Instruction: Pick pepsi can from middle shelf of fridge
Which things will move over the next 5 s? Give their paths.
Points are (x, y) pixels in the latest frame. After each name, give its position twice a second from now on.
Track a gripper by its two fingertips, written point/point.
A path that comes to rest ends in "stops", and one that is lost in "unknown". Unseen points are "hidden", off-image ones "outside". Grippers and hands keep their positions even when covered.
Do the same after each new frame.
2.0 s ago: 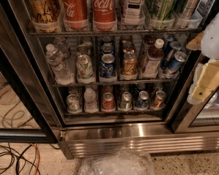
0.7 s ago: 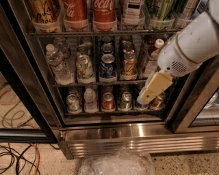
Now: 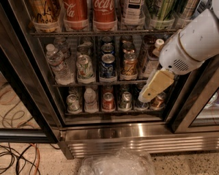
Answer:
robot gripper with yellow fingers: (142, 100)/(153, 52) (124, 103)/(145, 59) (111, 101)/(137, 61) (99, 95)/(130, 60) (87, 90)/(123, 58) (82, 92)/(120, 63) (78, 94)/(117, 68) (80, 98)/(120, 76) (80, 94)/(122, 77) (80, 90)/(123, 75) (81, 87)/(120, 74)

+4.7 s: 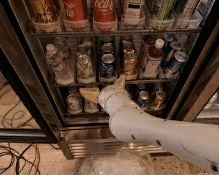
blue pepsi can: (108, 67) (108, 67) (108, 67) (108, 67) (108, 67) (108, 67) (108, 67) (107, 66) (106, 66) (106, 65) (105, 61)
robot gripper with yellow fingers: (80, 90)/(123, 75) (82, 85)/(118, 73) (84, 81)/(116, 70) (87, 76)/(115, 67) (89, 71)/(116, 64) (91, 67)/(117, 61) (93, 66)/(118, 60) (93, 64)/(117, 60) (95, 64)/(116, 60) (96, 63)/(115, 59) (94, 60)/(114, 55)

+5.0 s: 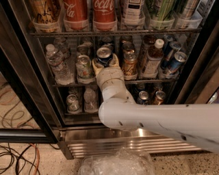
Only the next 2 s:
blue pepsi can: (105, 61) (106, 61) (109, 67) (113, 74) (117, 82)
blue pepsi can: (107, 57) hidden hidden hidden (107, 67)
blue pepsi can: (107, 48) (107, 51) (107, 53) (107, 54) (107, 56)
robot gripper with yellow fingers: (94, 60)/(114, 55) (95, 61)/(116, 54) (97, 67)/(120, 60) (100, 75)/(124, 68) (103, 84)/(129, 77)

